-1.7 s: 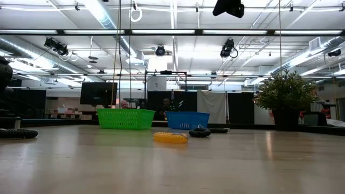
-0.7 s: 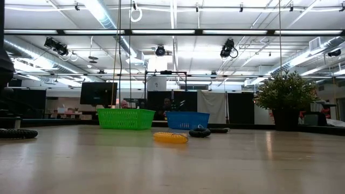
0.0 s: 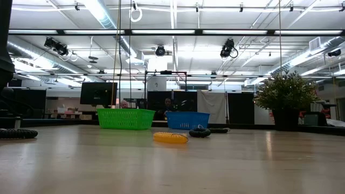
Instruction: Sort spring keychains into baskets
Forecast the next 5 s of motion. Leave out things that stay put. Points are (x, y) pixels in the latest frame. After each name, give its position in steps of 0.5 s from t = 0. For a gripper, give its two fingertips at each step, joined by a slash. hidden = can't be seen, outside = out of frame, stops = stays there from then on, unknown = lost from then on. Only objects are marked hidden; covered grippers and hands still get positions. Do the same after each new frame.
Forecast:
orange spring keychain: hidden hidden hidden hidden hidden hidden (199, 8) (200, 24) (192, 65) (191, 86) (190, 107)
robot's right gripper: outside outside outside outside outside outside (200, 3)/(200, 3) (200, 18)/(200, 18) (193, 59)/(193, 59) (194, 91)/(194, 91) (193, 105)/(193, 105)

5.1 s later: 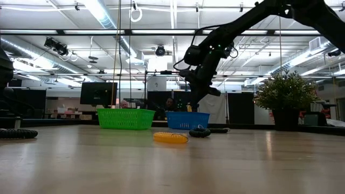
robot's right gripper: (192, 105)/(192, 105) (187, 105)/(188, 105) (187, 102)/(192, 106) (208, 58)/(210, 61) (236, 6)/(235, 10) outside/(247, 4) outside outside/(337, 36) outside outside outside

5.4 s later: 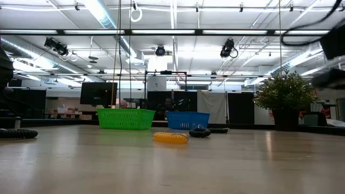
black spring keychain: hidden (318, 58) hidden hidden hidden hidden hidden hidden hidden hidden (137, 1)
robot's left gripper: outside outside outside outside outside outside outside outside outside outside (137, 2)/(138, 2)
robot's right gripper: outside (330, 43)/(330, 43) outside outside outside outside outside outside outside stops

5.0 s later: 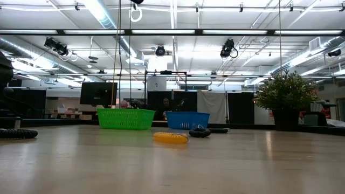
black spring keychain: (137, 1) (133, 26) (131, 64) (130, 93) (126, 108) hidden hidden hidden hidden hidden hidden
robot's left gripper: (137, 2)/(138, 2) (131, 33)/(132, 33) (127, 69)/(128, 69) (124, 96)/(125, 96) (120, 114)/(121, 114) (120, 114)/(122, 115) (118, 114)/(124, 115) (123, 91)/(132, 90) (149, 21)/(151, 19) outside outside

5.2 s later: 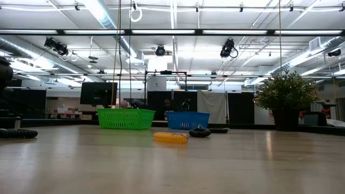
black spring keychain: (17, 134) (17, 134) (17, 134) (17, 134) (17, 134) (17, 134) (17, 134) (17, 134) (17, 134) (22, 120) (33, 85)
robot's left gripper: outside outside outside outside (24, 12)/(23, 10) (31, 30)/(22, 19) (57, 46)/(40, 33) (33, 93)/(19, 88) (21, 116)/(21, 112) (8, 141)/(11, 141) (7, 142)/(7, 142)

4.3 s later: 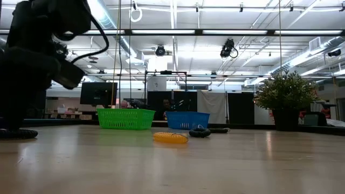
black spring keychain: (17, 134) (29, 99) (40, 64) (52, 29) hidden hidden (115, 2) (129, 11) (135, 25) (133, 54) (132, 75)
robot's left gripper: (11, 132)/(14, 131) (7, 142)/(7, 142) (14, 129)/(14, 129) (59, 35)/(59, 35) outside outside (112, 2)/(112, 2) (128, 13)/(128, 13) (130, 30)/(130, 30) (128, 57)/(128, 57) (127, 74)/(127, 74)

